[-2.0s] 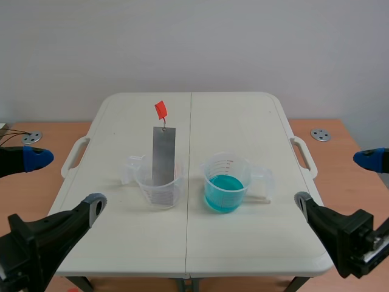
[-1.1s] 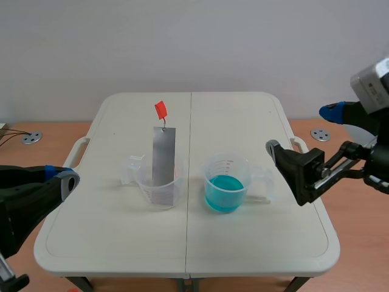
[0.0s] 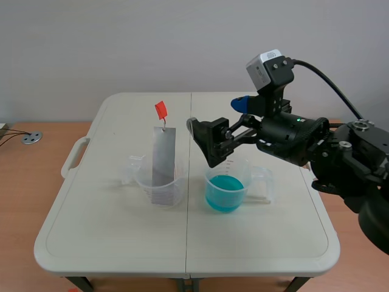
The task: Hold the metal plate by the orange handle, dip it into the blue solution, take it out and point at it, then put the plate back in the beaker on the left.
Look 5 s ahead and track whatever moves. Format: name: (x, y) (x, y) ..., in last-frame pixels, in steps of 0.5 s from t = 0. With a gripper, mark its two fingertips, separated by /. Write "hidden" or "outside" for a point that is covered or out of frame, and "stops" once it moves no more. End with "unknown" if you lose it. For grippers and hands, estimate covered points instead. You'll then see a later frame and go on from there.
metal plate with orange handle: (163, 159) (163, 159) (163, 159) (163, 159) (162, 159) (158, 159) (156, 151) (155, 141) (153, 132) (175, 102) (215, 99)
robot's right gripper: (195, 122)/(235, 105) (162, 114)/(201, 102) (144, 119)/(183, 112) (127, 112)/(166, 109) (135, 113)/(158, 111) (145, 110)/(149, 110) (130, 110)/(130, 110) (122, 110)/(123, 109) (133, 87)/(134, 87) (160, 39)/(161, 38) (211, 26)/(212, 25)

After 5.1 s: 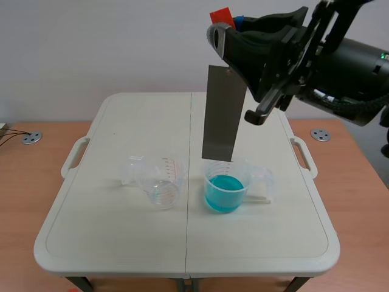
metal plate with orange handle: (224, 100) (236, 106) (237, 107) (238, 107) (239, 108) (239, 108) (239, 108) (239, 108) (241, 114) (240, 123) (232, 144)
robot's left gripper: outside outside (30, 156)/(30, 156) (134, 170)/(134, 170) (195, 174)/(195, 174) (197, 164)/(197, 164) (197, 163)/(197, 163) (112, 146)/(112, 146) outside outside outside
robot's right gripper: (220, 31)/(221, 31) (234, 41)/(235, 40) (236, 44)/(237, 43) (236, 44)/(237, 43) (236, 44)/(237, 43) (236, 44)/(237, 43) (236, 44)/(237, 43) (236, 44)/(237, 43) (239, 53)/(240, 53) (242, 59)/(242, 58) (229, 100)/(229, 100)

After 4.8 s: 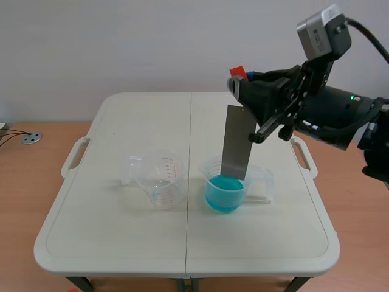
metal plate with orange handle: (238, 133) (223, 161) (222, 164) (222, 164) (222, 164) (222, 164) (225, 156) (230, 146) (235, 117) (232, 104) (232, 101)
robot's right gripper: (236, 83)/(237, 83) (220, 121)/(221, 121) (216, 126)/(217, 125) (216, 126)/(217, 126) (216, 126)/(217, 126) (216, 127)/(217, 126) (216, 127)/(217, 126) (224, 105)/(225, 105) (236, 60)/(237, 59) (232, 39)/(233, 39) (230, 36)/(231, 36)

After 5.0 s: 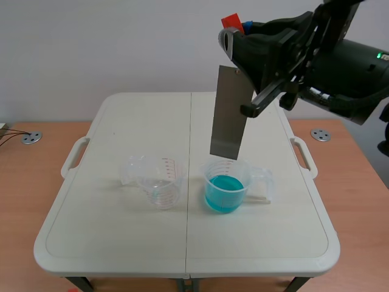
metal plate with orange handle: (232, 101) (232, 104) (233, 105) (233, 106) (233, 106) (233, 106) (233, 102) (226, 81) (195, 68) (162, 68) (150, 86)
robot's left gripper: outside (97, 157)/(97, 157) (161, 173)/(161, 173) (181, 161)/(181, 161) (187, 164)/(187, 164) (187, 164)/(187, 164) (55, 118)/(55, 118) outside outside outside outside
robot's right gripper: (230, 36)/(231, 36) (230, 38)/(231, 38) (230, 42)/(230, 42) (230, 43)/(230, 43) (230, 44)/(230, 44) (230, 44)/(230, 44) (229, 44)/(230, 43) (218, 14)/(219, 14) outside outside (121, 18)/(122, 18)

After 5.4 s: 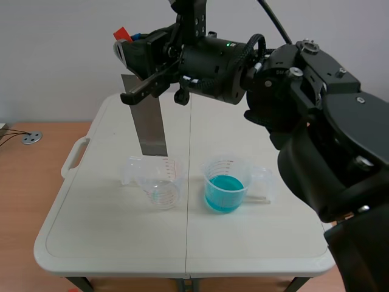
metal plate with orange handle: (145, 104) (146, 122) (147, 139) (148, 157) (150, 163) (153, 166) (159, 161) (167, 160) stops
robot's left gripper: outside outside outside outside outside outside outside outside outside outside (9, 143)/(68, 185)
robot's right gripper: (123, 47)/(124, 47) (129, 69)/(130, 68) (135, 92)/(136, 91) (130, 114)/(131, 114) (134, 128)/(134, 128) (132, 128)/(136, 127) (139, 128)/(163, 118) (160, 128)/(200, 113) (197, 121)/(241, 99) (237, 154)/(285, 126) (251, 194)/(305, 161)

